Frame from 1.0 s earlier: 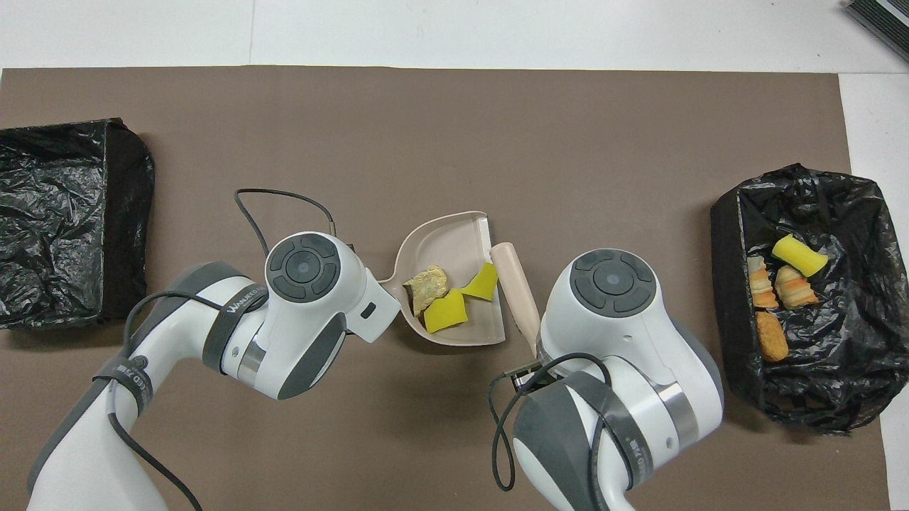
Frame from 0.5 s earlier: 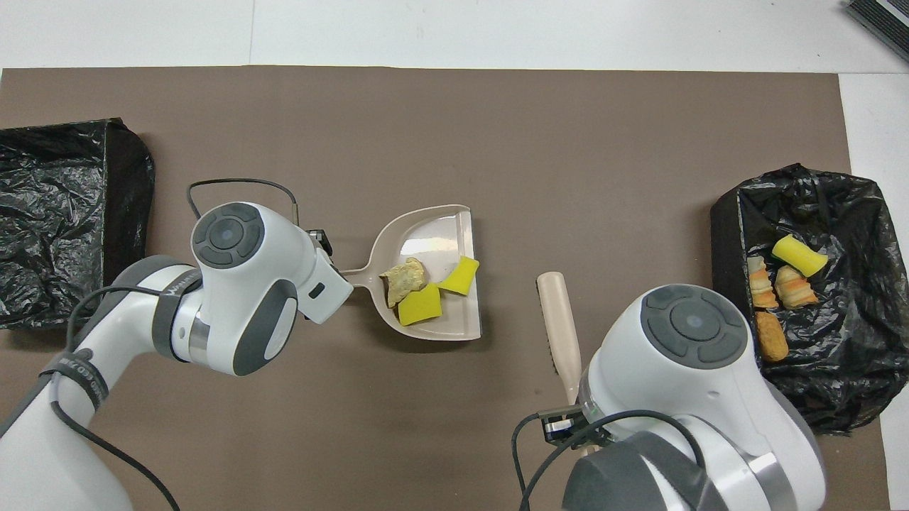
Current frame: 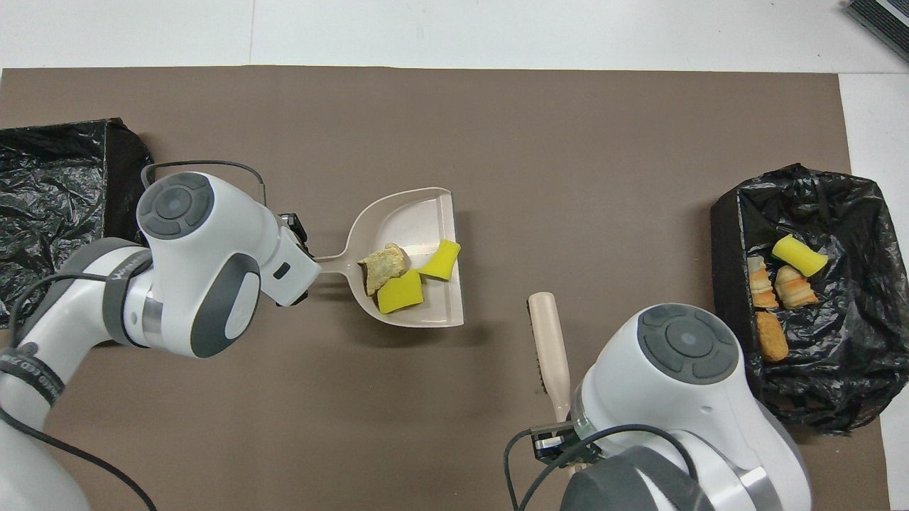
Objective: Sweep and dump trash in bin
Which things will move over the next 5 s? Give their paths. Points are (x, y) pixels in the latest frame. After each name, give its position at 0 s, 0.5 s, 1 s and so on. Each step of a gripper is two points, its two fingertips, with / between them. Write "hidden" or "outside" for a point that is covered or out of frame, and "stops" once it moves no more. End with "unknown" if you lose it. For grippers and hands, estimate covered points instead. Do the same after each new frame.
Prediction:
beige dustpan: (393, 258) (327, 232) (230, 223) (153, 220) (85, 227) (21, 237) (9, 241) hidden (51, 227) (115, 208) (211, 181)
beige hand brush: (557, 389) (497, 396) (478, 400) stops
pale bread-like chunk: (382, 267) (313, 243) (222, 235) (147, 231) (71, 232) (3, 230) hidden (24, 221) hidden hidden (17, 221)
larger yellow sponge piece: (401, 292) (331, 269) (239, 261) (164, 260) (85, 263) (9, 265) (10, 261) (21, 257) hidden hidden (17, 258)
smaller yellow sponge piece: (440, 260) (375, 233) (283, 223) (208, 220) (131, 224) (56, 230) (55, 243) (65, 258) hidden hidden (65, 258)
robot's left gripper: (277, 264)/(277, 245) (188, 249)/(188, 230) (114, 243)/(115, 223) (37, 243)/(38, 222) outside outside outside outside outside outside (128, 236)/(119, 218)
robot's right gripper: (539, 456)/(522, 458) (492, 454)/(476, 455) (487, 456)/(471, 457) (486, 456)/(471, 457) (505, 433)/(454, 436) (547, 353)/(490, 358) (637, 277)/(575, 276) (723, 250)/(653, 244) (801, 247)/(722, 235) outside/(842, 261) outside/(859, 275)

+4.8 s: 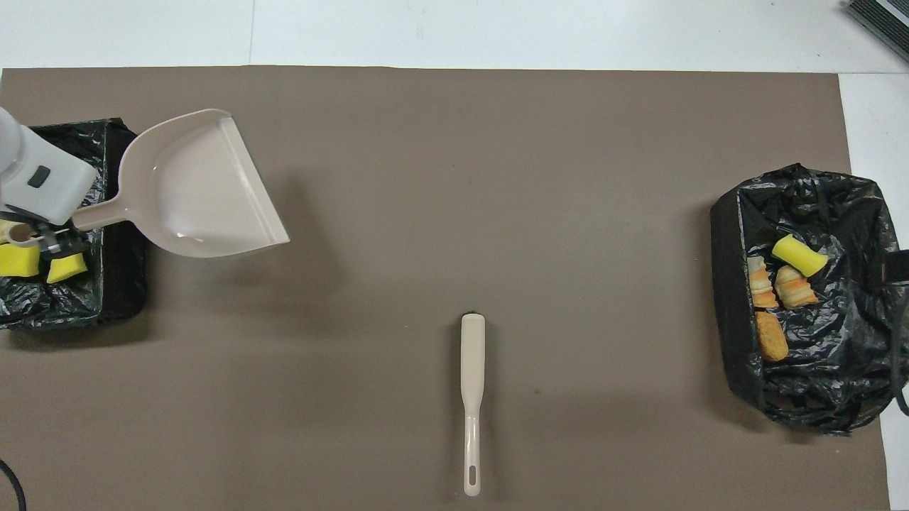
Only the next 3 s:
beige dustpan: (182, 187) (270, 168) (372, 151) (404, 157) (426, 169) stops
robot's left gripper: (80, 237)/(72, 217) (241, 236)/(225, 223) (362, 235)/(345, 231) (435, 247)/(418, 246) (444, 230)/(410, 235) (391, 212)/(337, 224) (297, 205)/(238, 209)
robot's right gripper: outside/(874, 278) outside/(852, 278) outside/(849, 279) outside/(850, 266) outside/(843, 268) stops

